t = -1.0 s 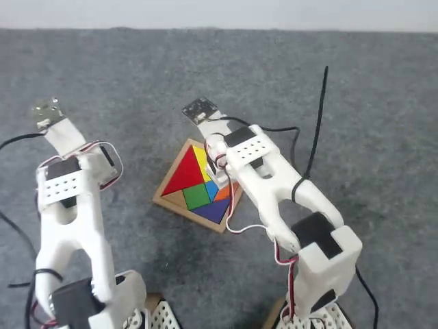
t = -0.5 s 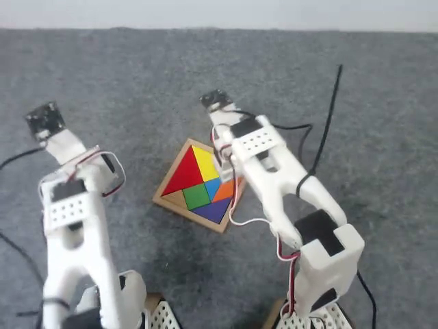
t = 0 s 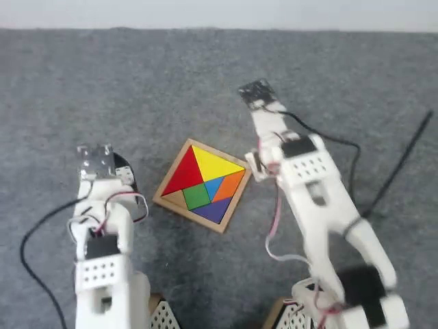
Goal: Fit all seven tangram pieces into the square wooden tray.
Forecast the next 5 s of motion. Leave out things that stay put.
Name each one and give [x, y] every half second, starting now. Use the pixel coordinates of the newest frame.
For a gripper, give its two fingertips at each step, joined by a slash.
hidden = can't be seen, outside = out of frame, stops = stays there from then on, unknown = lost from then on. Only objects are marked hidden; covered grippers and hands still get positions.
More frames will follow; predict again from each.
left gripper: [108, 155]/[115, 154] [127, 167]/[134, 167] [129, 198]/[135, 198] [129, 202]/[136, 202] [129, 202]/[136, 202] [129, 202]/[136, 202] [129, 202]/[136, 202] [129, 202]/[136, 202] [135, 201]/[141, 202] [139, 201]/[145, 202] [139, 201]/[145, 202]
right gripper: [271, 159]/[264, 162] [303, 191]/[297, 193] [307, 196]/[301, 198] [304, 198]/[298, 200] [305, 211]/[299, 213] [306, 218]/[300, 220] stops

